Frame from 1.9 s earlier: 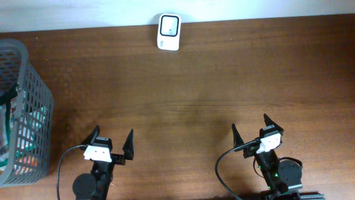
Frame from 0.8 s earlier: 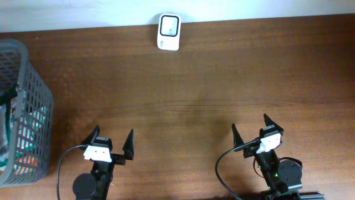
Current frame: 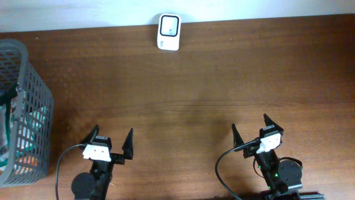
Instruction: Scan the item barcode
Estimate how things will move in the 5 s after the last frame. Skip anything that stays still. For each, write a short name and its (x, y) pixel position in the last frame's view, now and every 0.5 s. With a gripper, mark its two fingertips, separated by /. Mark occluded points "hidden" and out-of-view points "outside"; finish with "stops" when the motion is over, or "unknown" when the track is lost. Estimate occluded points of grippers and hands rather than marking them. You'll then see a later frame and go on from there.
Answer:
large green and white pouch: (4, 127) (4, 127) hidden (4, 127) (4, 127) (4, 127) (1, 100) (124, 83) (179, 109) (175, 109) (175, 109)
robot's left gripper: (99, 125)/(129, 130) (93, 99)/(124, 102) (29, 46)/(64, 36) outside/(9, 95) (2, 125)/(24, 108) (20, 123)/(20, 123) outside (123, 77)/(123, 77) (181, 105)/(184, 104) (131, 54)/(157, 50) outside

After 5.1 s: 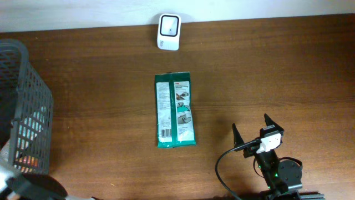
small mint-green packet: (33, 123) (33, 123) (25, 119) (30, 83) (69, 82) (130, 106) (146, 110) stops
robot's left gripper: outside (19, 136)/(30, 118) (30, 128)/(30, 128) outside (90, 74)/(90, 74) (130, 106)/(130, 106) (138, 111)/(138, 111) (119, 89)/(131, 86) outside outside outside

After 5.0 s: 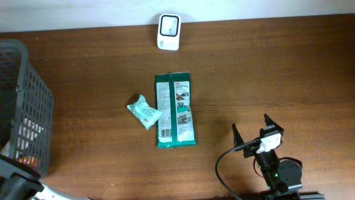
small jar with green lid: hidden hidden (49, 57) (118, 66) hidden hidden hidden (204, 102) stops
robot's left gripper: outside outside outside/(10, 58) (161, 73)/(176, 73) (207, 100)/(221, 105) (193, 97)/(216, 105) (22, 51)/(55, 34) outside outside/(20, 137) (2, 154)/(28, 144) (11, 148)/(28, 137)

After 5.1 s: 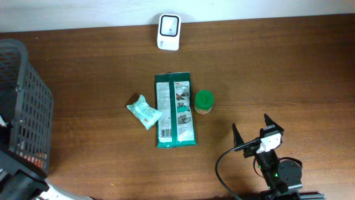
white tube with gold cap: (11, 142) (19, 123) (52, 67) (85, 87) (118, 112) (126, 118) stops
small orange packet: (33, 160) (35, 159) hidden hidden (35, 159) (34, 160) (34, 162) hidden hidden hidden (138, 87)
robot's left gripper: (11, 148)/(28, 137) (18, 142)/(18, 142) (19, 44)/(19, 44) (122, 109)/(122, 109) (94, 85)/(118, 74) outside (26, 158)/(35, 142) (18, 144)/(18, 144) (57, 62)/(57, 62) (151, 73)/(151, 73) (135, 77)/(135, 77)

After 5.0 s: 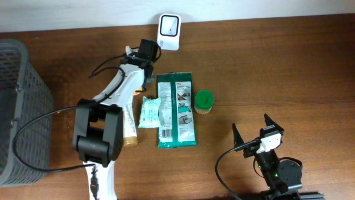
robot's left gripper: (135, 78)/(135, 78) (131, 86)/(147, 84) (77, 62)/(107, 58) (68, 61)/(98, 61) stops
robot's right gripper: (234, 125)/(262, 116) (234, 125)/(262, 116) (234, 125)/(262, 116) (234, 125)/(262, 116) (234, 125)/(262, 116) (234, 125)/(262, 116) (235, 125)/(262, 116) (231, 110)/(259, 98) (218, 83)/(243, 75) (192, 84)/(216, 87) (195, 96)/(215, 99)

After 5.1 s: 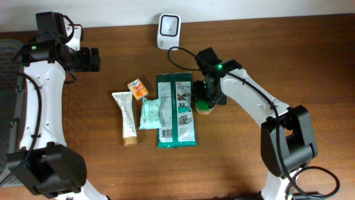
small jar with green lid: (204, 102) (205, 102) (207, 102) (206, 103) (179, 99) (160, 96) hidden hidden (190, 25) (223, 56) (250, 87)
robot's right gripper: (196, 99)/(214, 101) (206, 101)/(212, 92) (197, 109)/(212, 92) (199, 107)/(210, 95) (180, 90)/(189, 86) (170, 80)/(171, 81) (174, 71)/(180, 72) (168, 16)/(176, 7) (170, 29)/(176, 20) (234, 71)/(245, 68) (244, 83)/(258, 82)

